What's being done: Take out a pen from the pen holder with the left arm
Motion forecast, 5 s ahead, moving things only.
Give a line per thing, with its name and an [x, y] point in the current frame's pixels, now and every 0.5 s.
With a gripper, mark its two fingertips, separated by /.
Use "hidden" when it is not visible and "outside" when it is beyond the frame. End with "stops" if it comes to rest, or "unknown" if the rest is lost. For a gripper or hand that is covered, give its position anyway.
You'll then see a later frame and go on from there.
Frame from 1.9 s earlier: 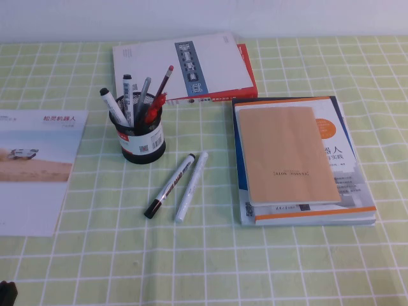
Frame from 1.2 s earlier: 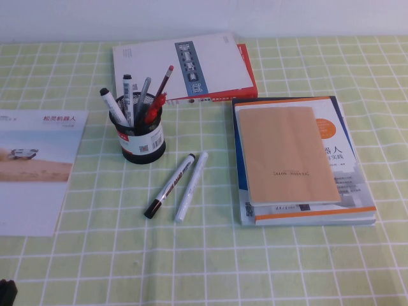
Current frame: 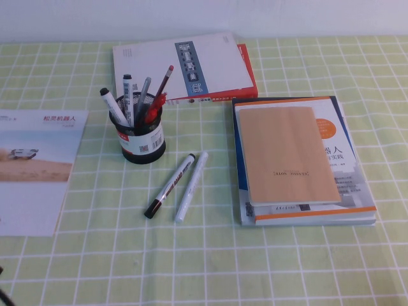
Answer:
white marker with black cap: [122, 120] [122, 120] [122, 120] [122, 120] [122, 120] [122, 120] [122, 120] [122, 120] [122, 120] [123, 120] [122, 109]
robot's left gripper: [4, 225]/[4, 225] [46, 174]/[46, 174] [106, 156]/[106, 156] [111, 99]/[111, 99] [93, 109]/[117, 106] [102, 107]/[128, 102] [109, 101]/[133, 95] [109, 106]/[126, 101] [114, 103]/[131, 99] [119, 102]/[126, 100] [118, 95]/[125, 93]

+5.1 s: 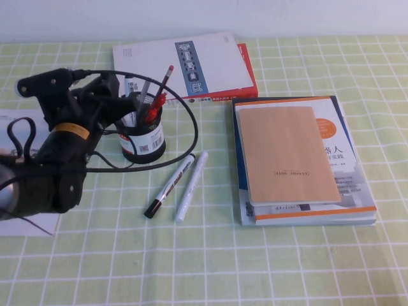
white marker with black cap: [121, 106] [104, 76] [86, 113] [79, 178] [74, 183] [81, 178] [80, 181] [79, 184] stops
robot's left gripper: [117, 87]/[124, 86] [97, 46]/[106, 45] [89, 60]/[99, 61] [100, 142]/[109, 144] [92, 138]/[99, 138] [91, 151]/[98, 151] [94, 152]/[100, 152] [90, 151]/[105, 152] [76, 132]/[89, 133] [30, 164]/[31, 164] outside

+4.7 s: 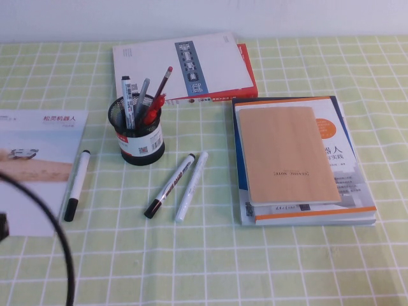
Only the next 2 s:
robot's left gripper: [3, 200]/[3, 200] outside outside outside outside

